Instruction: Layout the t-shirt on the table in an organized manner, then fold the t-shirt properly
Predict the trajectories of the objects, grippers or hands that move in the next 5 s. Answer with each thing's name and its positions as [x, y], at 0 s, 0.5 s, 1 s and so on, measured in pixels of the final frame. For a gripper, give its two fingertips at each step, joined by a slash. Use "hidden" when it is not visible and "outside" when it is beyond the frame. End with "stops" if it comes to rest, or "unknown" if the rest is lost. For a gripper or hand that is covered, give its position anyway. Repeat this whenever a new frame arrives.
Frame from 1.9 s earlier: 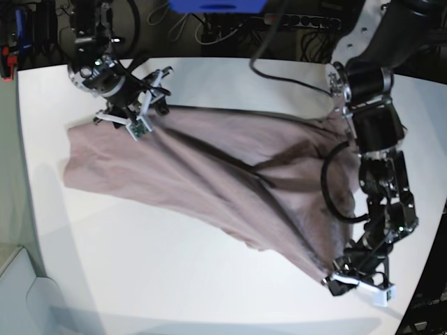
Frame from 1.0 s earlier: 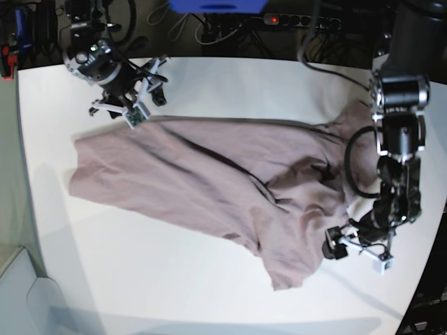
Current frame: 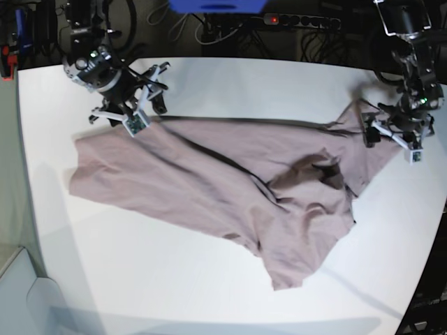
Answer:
mauve t-shirt: [238, 181] [269, 159] [274, 157] [274, 157] [275, 157] [275, 156] [277, 156] [295, 158] [295, 161] stops
robot's left gripper: [400, 135]/[365, 138] [418, 72]/[382, 73] [430, 85]/[394, 88] [425, 93]/[391, 99] [402, 97]/[390, 98] [400, 98]/[398, 98] [399, 97]/[397, 97] [399, 97]/[397, 97] [399, 92]/[397, 92] stops
robot's right gripper: [164, 112]/[147, 123] [164, 111]/[147, 122] [152, 106]/[134, 117] [128, 115]/[104, 119] [133, 115]/[112, 115] [144, 127]/[125, 125] [143, 140]/[142, 140] [172, 201]/[171, 202] [195, 245]/[194, 246] [201, 217]/[186, 222] [197, 158]/[196, 158]

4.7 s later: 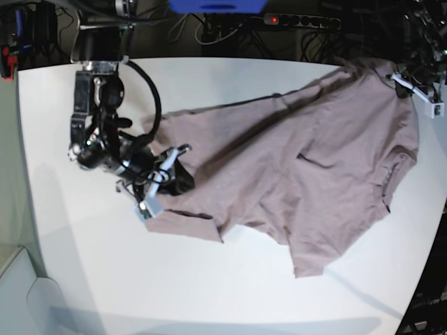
mauve t-shirt: [293, 161] [291, 159] [289, 156] [288, 156] [287, 156] [286, 156] [286, 156] [287, 156] [290, 155] [281, 149] [277, 143]
robot's left gripper: [399, 92]/[397, 92] [399, 94]/[397, 94] [399, 102]/[397, 103] [401, 111]/[399, 111] [415, 126]/[397, 126] [404, 139]/[381, 140] [364, 153]/[364, 153] [364, 157]/[364, 157] stops
robot's right gripper: [192, 190]/[182, 195] [194, 155]/[194, 155] [162, 91]/[161, 92] [150, 93]/[150, 93] [145, 114]/[137, 120] [134, 117]/[123, 124] [149, 111]/[123, 126] [160, 114]/[135, 127] [174, 104]/[172, 105] [151, 103]/[150, 104] [152, 54]/[151, 55]

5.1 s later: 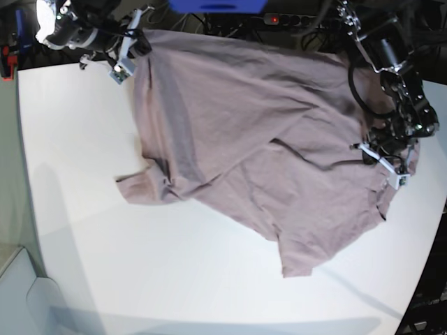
mauve t-shirt: [276, 142] [275, 142] [275, 143] [275, 143] [277, 142] [279, 142] [284, 142] [289, 142] [289, 144] [288, 144] [284, 145]
robot's left gripper: [363, 157]/[363, 157] [363, 157]/[363, 157] [370, 152]/[370, 152] [371, 151]/[371, 151] [334, 205]/[334, 205] [272, 213]/[272, 213] [318, 216]/[318, 216] [346, 208]/[346, 208] [367, 200]/[367, 200] [376, 194]/[376, 194] [394, 185]/[394, 185]
robot's right gripper: [149, 51]/[148, 52] [144, 37]/[126, 52] [108, 109]/[89, 119] [157, 152]/[139, 165] [166, 128]/[149, 140] [178, 115]/[161, 128] [170, 94]/[153, 108] [164, 74]/[148, 89] [156, 80]/[140, 96] [181, 96]/[164, 113] [182, 117]/[166, 129]

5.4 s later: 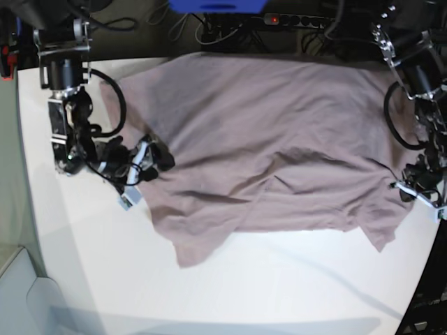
mauve t-shirt: [270, 149] [260, 154] [261, 154] [261, 156] [256, 161] [248, 162] [246, 163] [244, 161] [225, 169] [213, 175] [211, 176]
robot's left gripper: [404, 200]/[404, 200] [387, 181]/[387, 182] [392, 171]/[392, 171] [393, 153]/[393, 153] [364, 126]/[364, 126] [381, 170]/[381, 170] [385, 168]/[384, 168] [385, 146]/[385, 146] [305, 109]/[304, 109] [306, 116]/[306, 116] [310, 215]/[309, 215]
robot's right gripper: [169, 158]/[154, 167] [148, 163]/[131, 178] [174, 100]/[166, 108] [172, 154]/[171, 154] [156, 197]/[155, 197] [143, 153]/[142, 154] [193, 97]/[193, 97] [197, 155]/[196, 156] [198, 197]/[197, 198] [173, 211]/[172, 212] [185, 129]/[185, 130]

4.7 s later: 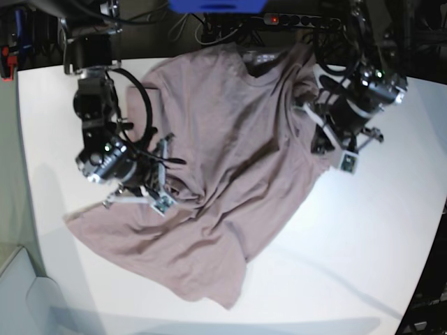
mauve t-shirt: [211, 176] [211, 176] [211, 176] [222, 178] [238, 169] [242, 170] [242, 173] [244, 177] [244, 179] stops
robot's left gripper: [312, 147]/[312, 147] [276, 228]/[276, 228] [276, 220]/[275, 220] [304, 201]/[304, 201] [332, 144]/[331, 144] [373, 188]/[373, 188] [347, 218]/[347, 218] [356, 195]/[356, 195] [384, 136]/[384, 136] [393, 128]/[393, 128] [430, 118]/[410, 116]
robot's right gripper: [164, 187]/[163, 187] [199, 115]/[199, 116] [217, 90]/[217, 91] [175, 144]/[175, 144] [132, 189]/[132, 189] [122, 194]/[121, 194] [192, 102]/[192, 102] [190, 119]/[190, 120] [127, 177]/[126, 177] [77, 198]/[76, 198] [138, 119]/[134, 123]

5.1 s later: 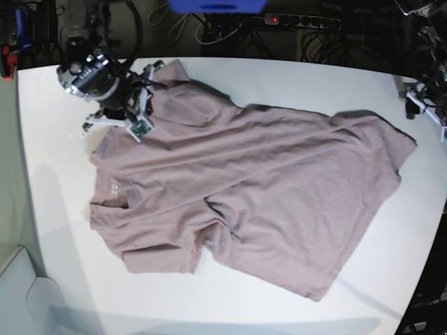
mauve t-shirt: [244, 181] [244, 181] [244, 181] [244, 181] [244, 181] [255, 184] [243, 228] [230, 276] [238, 295] [227, 283] [215, 245]
robot's left gripper: [434, 118]/[408, 116] [428, 139]/[401, 144] [405, 152]/[400, 152] [403, 149]/[402, 149] [403, 149]/[402, 149] [433, 167]/[432, 167] outside outside outside outside [416, 314]/[414, 314]
robot's right gripper: [150, 111]/[143, 117] [158, 91]/[147, 100] [159, 78]/[148, 87] [166, 78]/[146, 95] [184, 73]/[166, 90] [161, 122]/[161, 123] [88, 244]/[86, 245] outside outside outside outside

